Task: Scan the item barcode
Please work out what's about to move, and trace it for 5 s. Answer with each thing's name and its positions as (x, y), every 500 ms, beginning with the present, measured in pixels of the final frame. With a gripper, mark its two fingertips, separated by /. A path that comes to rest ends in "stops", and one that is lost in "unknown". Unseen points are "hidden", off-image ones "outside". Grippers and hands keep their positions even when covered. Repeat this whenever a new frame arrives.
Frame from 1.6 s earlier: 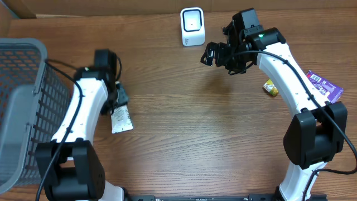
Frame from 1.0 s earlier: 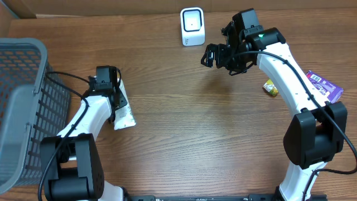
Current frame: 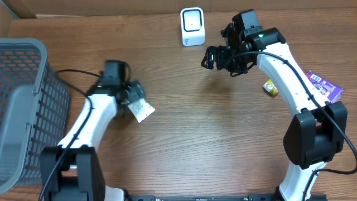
white tube with gold cap: (131, 95) (136, 94) (150, 93) (167, 93) (167, 93) (167, 93) (167, 93) (161, 91) (169, 91) (185, 92) (194, 91)
left gripper: (138, 82)/(144, 96) (144, 82)/(149, 97) (158, 83)/(160, 100) (177, 85)/(174, 102) (151, 48)/(152, 68) (117, 32)/(126, 54) stops
right gripper: (202, 66)/(208, 49) (202, 66)/(208, 49) (202, 66)/(208, 49) (201, 67)/(207, 50) (197, 70)/(202, 54) (167, 94)/(171, 77) (163, 102)/(168, 86) (161, 101)/(167, 84) (171, 101)/(175, 84) (187, 101)/(191, 85) (196, 99)/(199, 84)

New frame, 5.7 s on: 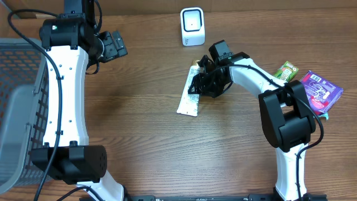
white tube with gold cap: (191, 89) (189, 87) (202, 88) (206, 67) (208, 52) (209, 38) (210, 23) (211, 8) (210, 13) (209, 17) (221, 29)
right gripper: (189, 93)/(194, 80) (189, 90)/(194, 82) (202, 92)/(207, 84) (206, 76)/(208, 72) (208, 60)/(209, 56) (210, 44)/(210, 40) (211, 28)/(210, 24) (213, 13)/(210, 8) (211, 17)/(209, 13) (210, 22)/(209, 18) (220, 35)/(220, 27)

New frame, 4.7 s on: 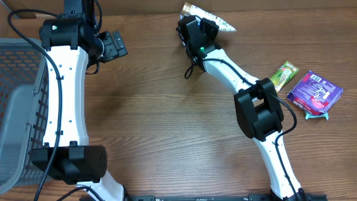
white tube with gold cap: (208, 17) (230, 36) (259, 63) (277, 89) (284, 99) stops
purple package: (315, 93) (315, 93) (317, 94) (320, 96) (322, 97) hidden (322, 97) stops
teal packet: (316, 108) (316, 108) (318, 109) (323, 111) stops
right gripper: (209, 22)/(208, 18) (228, 44)/(228, 33) (249, 63)/(253, 48) (261, 73)/(266, 58) (268, 85)/(268, 65) (273, 100)/(266, 73) (278, 96)/(276, 64) (270, 89)/(300, 81) (261, 109)/(294, 106) (262, 113)/(293, 111) (262, 113)/(293, 111)

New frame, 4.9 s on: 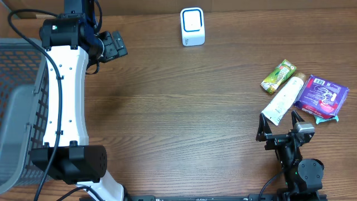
left gripper: (117, 32)/(126, 54) (117, 32)/(126, 54) (128, 53)/(131, 77) (131, 74)/(135, 96) (117, 93)/(137, 107) (104, 113)/(139, 118) (101, 114)/(137, 119) stops

